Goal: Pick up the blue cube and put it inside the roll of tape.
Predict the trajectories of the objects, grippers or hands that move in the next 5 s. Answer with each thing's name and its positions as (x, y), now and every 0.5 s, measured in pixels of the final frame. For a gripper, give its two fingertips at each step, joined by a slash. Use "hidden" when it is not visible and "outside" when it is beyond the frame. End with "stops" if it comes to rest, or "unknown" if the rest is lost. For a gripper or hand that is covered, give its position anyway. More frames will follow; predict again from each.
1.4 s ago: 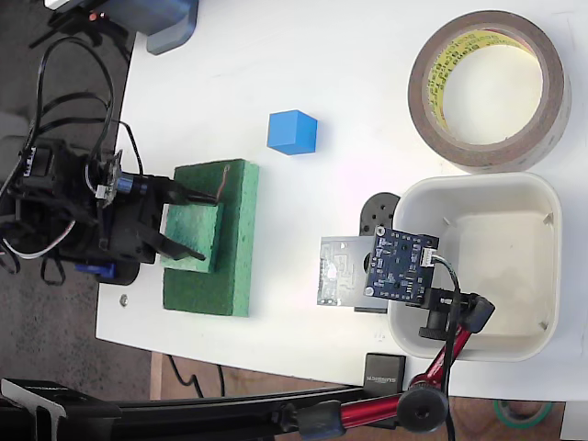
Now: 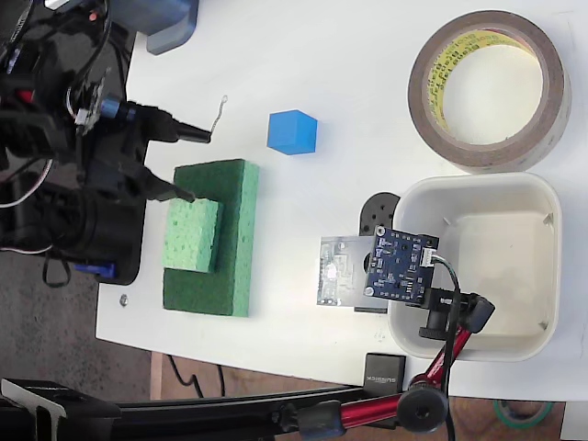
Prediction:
blue cube: (292, 132) (292, 132) (292, 132) (292, 132) (292, 132) (292, 132) (293, 129) (295, 113) (327, 100) (401, 93) (476, 86)
black robot gripper: (210, 138)/(194, 198) (249, 103)/(239, 161) (264, 100)/(257, 157) (280, 98)/(273, 153) (288, 101)/(280, 156) (295, 105)/(287, 159) (302, 104)/(294, 157) (304, 89)/(300, 138) (330, 71)/(330, 121) (392, 52)/(397, 107) (454, 33)/(465, 94)

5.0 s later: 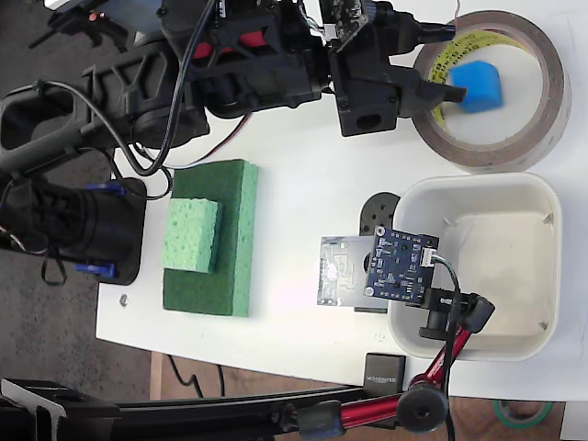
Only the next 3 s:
blue cube: (476, 86) (494, 82) (502, 80) stops
black robot gripper: (454, 33)/(465, 94) (322, 114)/(317, 179) (232, 181)/(220, 243) (212, 206)/(199, 264) (216, 208)/(204, 266) stops

